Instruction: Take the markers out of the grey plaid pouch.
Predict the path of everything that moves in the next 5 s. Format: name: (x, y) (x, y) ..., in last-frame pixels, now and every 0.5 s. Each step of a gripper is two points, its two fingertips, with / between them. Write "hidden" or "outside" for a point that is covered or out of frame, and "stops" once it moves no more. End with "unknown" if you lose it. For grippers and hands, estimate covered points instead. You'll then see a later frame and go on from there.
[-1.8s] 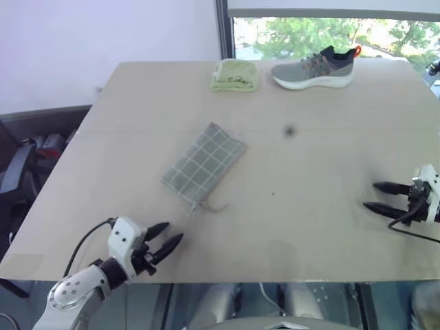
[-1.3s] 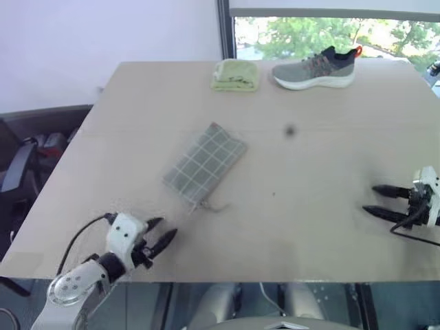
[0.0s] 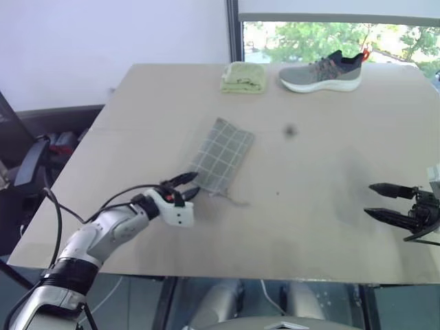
grey plaid pouch: (221, 156) (224, 153) (229, 147) (233, 146) (234, 147) (233, 149) (234, 151) (236, 152) (232, 149) (229, 145) (229, 146)
left gripper: (198, 173)/(200, 188) (203, 176)/(203, 178) (216, 171)/(216, 173) (229, 171)/(229, 173) (231, 172)/(232, 175) (231, 175)/(231, 178) (236, 171)/(238, 178) (243, 166)/(247, 177) (240, 169)/(244, 181) (239, 167)/(243, 178) (237, 166)/(243, 177)
right gripper: (368, 186)/(364, 210) (366, 183)/(361, 207) (341, 183)/(336, 209) (303, 183)/(298, 209) (279, 171)/(269, 195) (264, 173)/(257, 184) (258, 178)/(255, 181) (254, 175)/(251, 179) (251, 166)/(249, 170) (246, 164)/(243, 167) (245, 164)/(242, 167)

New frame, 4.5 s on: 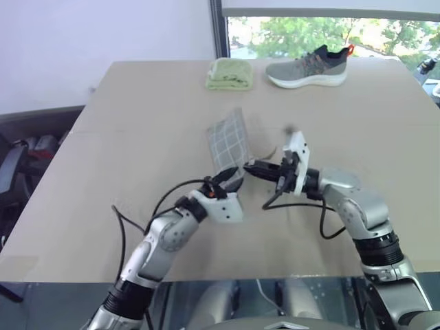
grey plaid pouch: (229, 145) (229, 146) (230, 146) (235, 147) (252, 150) (265, 153) stops
left gripper: (239, 167)/(243, 178) (237, 166)/(243, 177) (235, 165)/(242, 176) (236, 163)/(243, 174) (237, 161)/(244, 173) (239, 159)/(244, 172) (241, 161)/(244, 170) (241, 162)/(241, 168) (242, 163)/(243, 168) stops
right gripper: (246, 164)/(243, 167) (245, 164)/(242, 167) (244, 164)/(241, 168) (243, 164)/(240, 168) (242, 165)/(239, 168) (242, 165)/(238, 168) (246, 166)/(238, 174) (257, 157)/(247, 177) (257, 155)/(246, 171) (262, 155)/(249, 164) (252, 161)/(249, 164)

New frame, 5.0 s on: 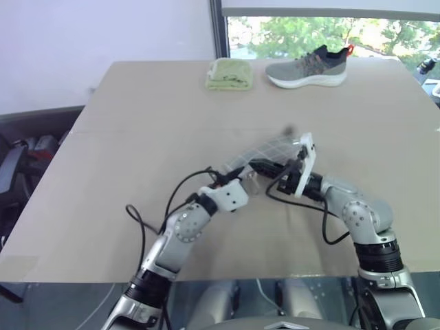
grey plaid pouch: (265, 155) (269, 153) (269, 155) (271, 157) (278, 160) (289, 161) (290, 164) (293, 169) (290, 166) (279, 157) (283, 158)
black marker with red cap: hidden hidden hidden hidden hidden hidden hidden (302, 176) (326, 160) (368, 181) (364, 185)
green highlighter: hidden hidden hidden hidden hidden hidden hidden (274, 171) (276, 167) (268, 160) (272, 164)
left gripper: (244, 166)/(245, 171) (250, 164)/(250, 171) (245, 163)/(245, 171) (243, 163)/(243, 171) (249, 166)/(249, 174) (257, 175)/(260, 182) (263, 177)/(265, 183) (260, 173)/(263, 178) (251, 171)/(254, 174) (241, 171)/(243, 173) (245, 173)/(248, 175)
right gripper: (252, 161)/(249, 164) (340, 118)/(337, 124) (323, 132)/(315, 140) (307, 146)/(300, 153) (290, 156)/(287, 160) (281, 159)/(277, 168) (277, 164)/(275, 171) (284, 166)/(284, 175) (317, 152)/(317, 160) (366, 170)/(359, 178) (319, 162)/(315, 167)

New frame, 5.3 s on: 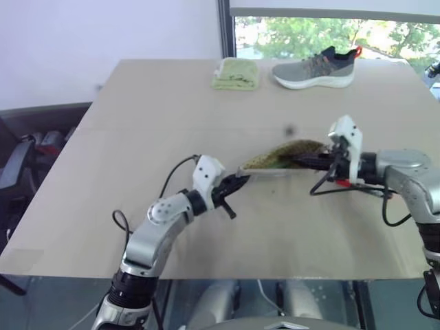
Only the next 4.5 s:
grey plaid pouch: (285, 158) (278, 159) (276, 160) (271, 162) (274, 165) (278, 162) (276, 148) (247, 144) (184, 140) (167, 154)
green highlighter: (275, 166) hidden hidden hidden hidden (286, 168) (314, 162) (372, 158) stops
left gripper: (247, 174)/(250, 177) (256, 181)/(260, 185) (261, 179)/(265, 185) (263, 179)/(266, 187) (258, 176)/(261, 182) (248, 171)/(251, 177) (243, 164)/(246, 168) (214, 157)/(217, 161) (157, 157)/(160, 161) (129, 166)/(149, 181)
right gripper: (290, 157)/(289, 160) (269, 159)/(269, 169) (261, 161)/(264, 171) (258, 165)/(260, 174) (267, 163)/(268, 170) (287, 164)/(287, 171) (320, 157)/(318, 165) (369, 157)/(368, 161) (360, 155)/(349, 168) (360, 177)/(349, 184)

